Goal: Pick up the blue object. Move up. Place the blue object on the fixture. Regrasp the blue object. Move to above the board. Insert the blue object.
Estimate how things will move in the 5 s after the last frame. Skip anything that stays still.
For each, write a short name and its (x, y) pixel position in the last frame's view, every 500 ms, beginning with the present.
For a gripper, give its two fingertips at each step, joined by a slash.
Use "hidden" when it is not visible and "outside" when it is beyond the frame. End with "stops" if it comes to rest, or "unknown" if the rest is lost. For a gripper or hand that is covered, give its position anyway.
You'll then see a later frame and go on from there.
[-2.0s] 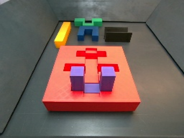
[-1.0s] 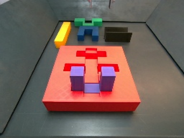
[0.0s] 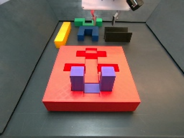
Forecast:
gripper: (113, 24)/(95, 25) (109, 28)/(92, 27) (105, 31)/(88, 30) (105, 33)/(88, 32) (103, 35)/(86, 33) (102, 36)/(85, 35) (100, 37)/(84, 35) (101, 38)/(84, 36) (96, 37)/(89, 36) (98, 37)/(90, 36) (98, 38)/(90, 37)

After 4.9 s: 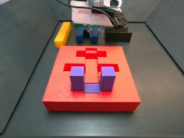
blue U-shaped block: (87, 34) (87, 29) (87, 25) (92, 20) (101, 12) (110, 10) (117, 13) (121, 17) (122, 21) (122, 25) (121, 27)
gripper: (98, 38)/(91, 37) (98, 38)/(90, 37) (98, 28)/(90, 28) (103, 22)/(95, 22) (115, 9)/(106, 9) (124, 8)/(115, 8) (133, 12)/(123, 12) (136, 12)/(126, 13) (137, 15)/(127, 15) (136, 23)/(127, 23) (134, 23)/(125, 24)

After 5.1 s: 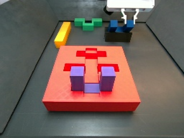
gripper: (134, 24)/(125, 24) (139, 25)/(120, 25) (139, 25)/(121, 25) (145, 24)/(126, 23) (144, 24)/(125, 21) (144, 25)/(125, 22) (149, 19)/(129, 17) (156, 22)/(134, 22) (161, 20)/(137, 20) (154, 22)/(133, 22) (148, 22)/(128, 22)

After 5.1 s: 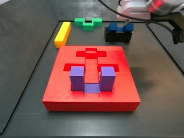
blue U-shaped block: (120, 30) (120, 30) (120, 30) (120, 30) (121, 30) (121, 30) (122, 30) (125, 29) (125, 25) (127, 19) (129, 13)
gripper: (147, 23)/(127, 23) (142, 26)/(123, 25) (139, 27)/(121, 25) (142, 28)/(124, 26) (145, 25)/(127, 24) (144, 27)/(126, 26) (143, 28)/(125, 27) (139, 27)/(130, 27) (137, 28)/(129, 27) (136, 28)/(128, 28) (143, 8)/(134, 7)

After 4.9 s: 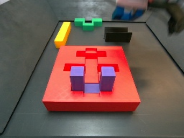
blue U-shaped block: (129, 13) hidden hidden hidden (73, 1) (74, 1) (92, 0) (91, 1) (91, 11) (92, 21) (92, 30)
gripper: (141, 16)/(132, 15) outside outside outside outside outside outside outside outside (112, 3)/(98, 5) (110, 14)/(97, 15)

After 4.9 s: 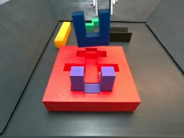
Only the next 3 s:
blue U-shaped block: (92, 29) (92, 34) (93, 38) (92, 40) (93, 41) (92, 41) (91, 41)
gripper: (111, 13)/(97, 14) (110, 20)/(97, 21) (111, 26)/(98, 26) (110, 29)/(97, 29) (112, 29)/(99, 29) (112, 29)/(99, 29) (109, 30)/(97, 30)

